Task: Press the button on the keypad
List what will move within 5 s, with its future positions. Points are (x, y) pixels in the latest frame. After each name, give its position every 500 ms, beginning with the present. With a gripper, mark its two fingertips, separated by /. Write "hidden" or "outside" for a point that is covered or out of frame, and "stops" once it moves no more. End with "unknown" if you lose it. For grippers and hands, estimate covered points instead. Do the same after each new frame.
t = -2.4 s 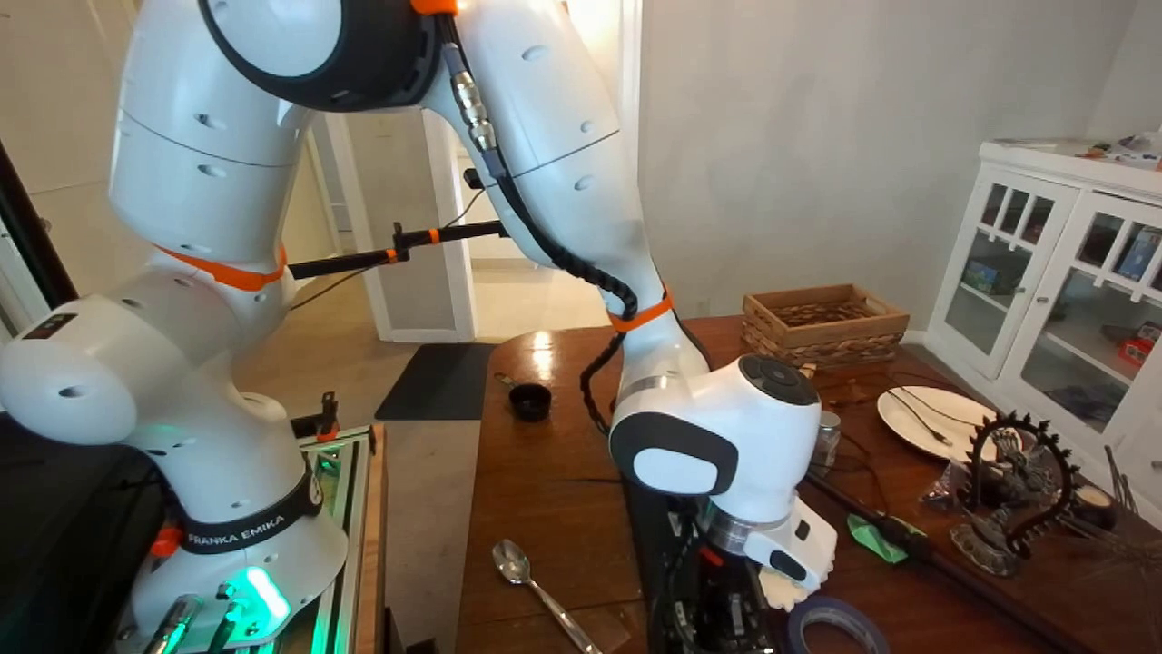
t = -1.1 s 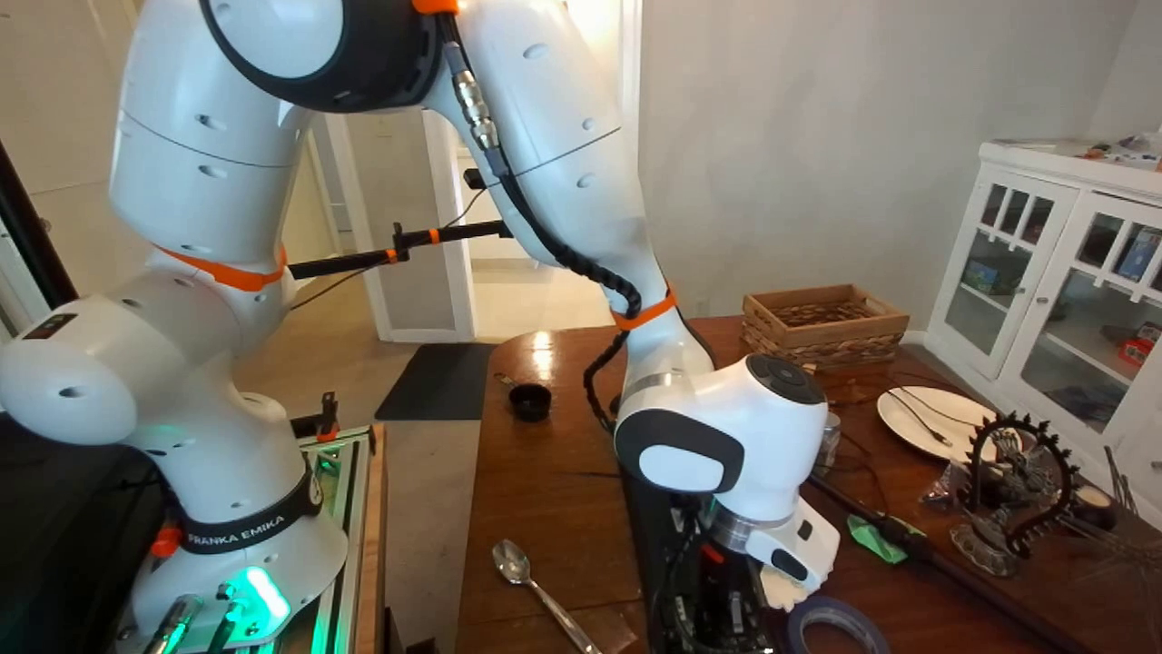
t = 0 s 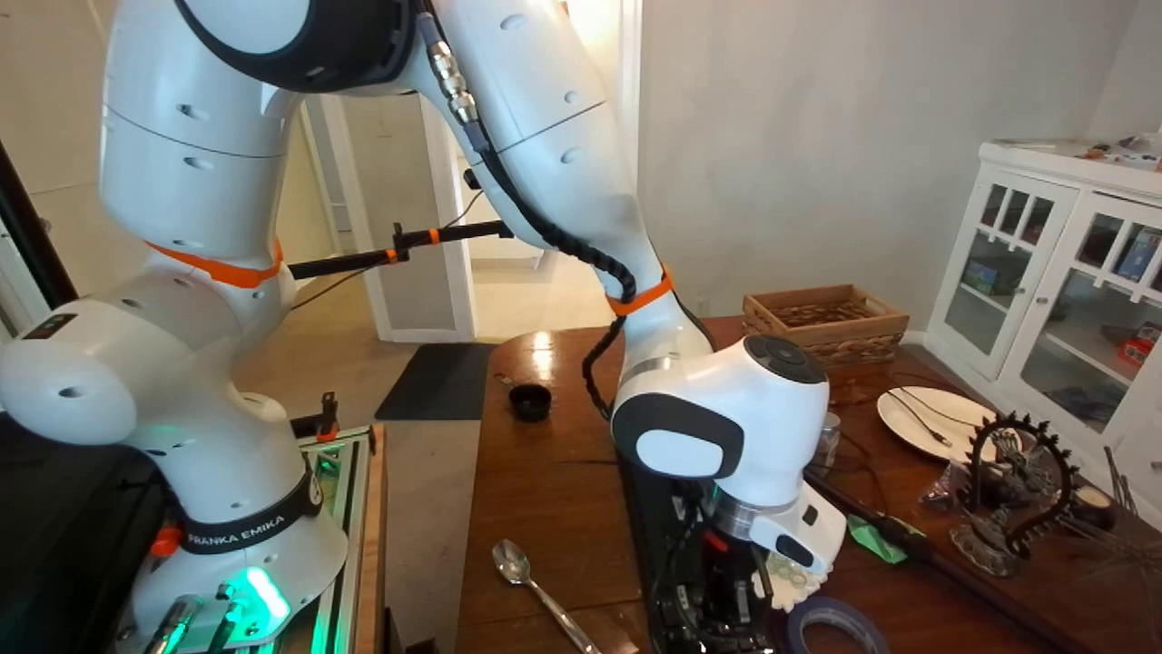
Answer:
gripper: (711, 614)/(711, 614) (715, 621)/(715, 620) (720, 629)/(720, 628) (719, 628)/(719, 628) (719, 628)/(719, 628) (696, 616)/(695, 616) (665, 630)/(665, 629) (677, 633)/(677, 633) (679, 639)/(679, 639) (677, 652)/(677, 651) (679, 652)/(679, 651)

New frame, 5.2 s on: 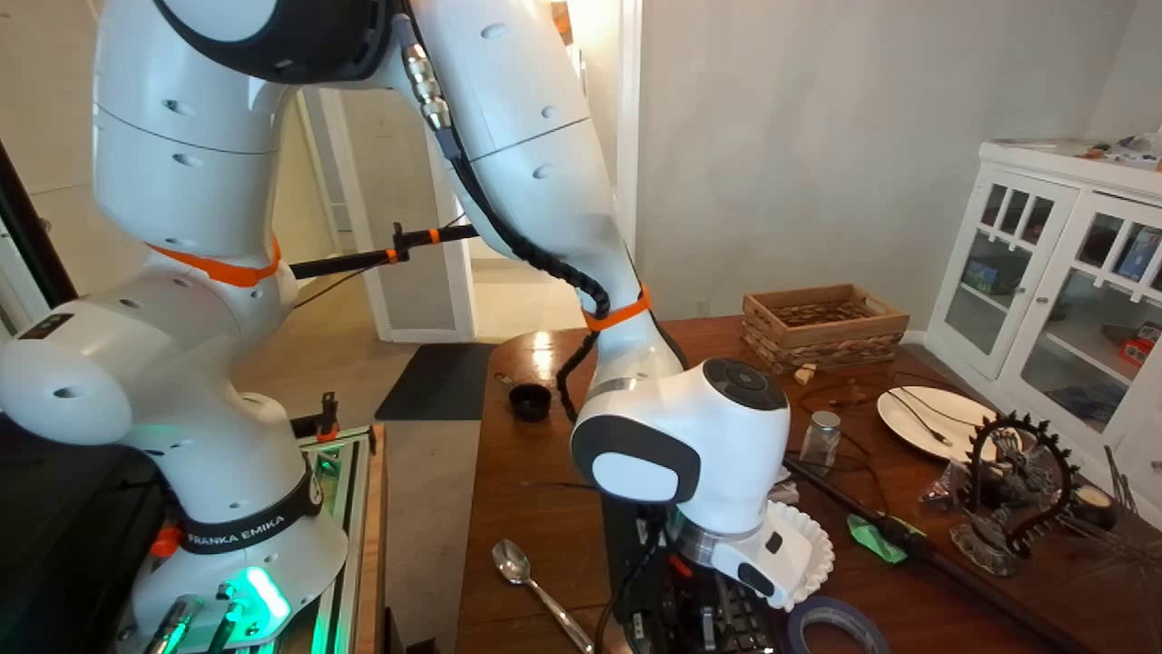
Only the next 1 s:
gripper: (683, 639)/(683, 638) (686, 597)/(681, 577) (687, 558)/(682, 506)

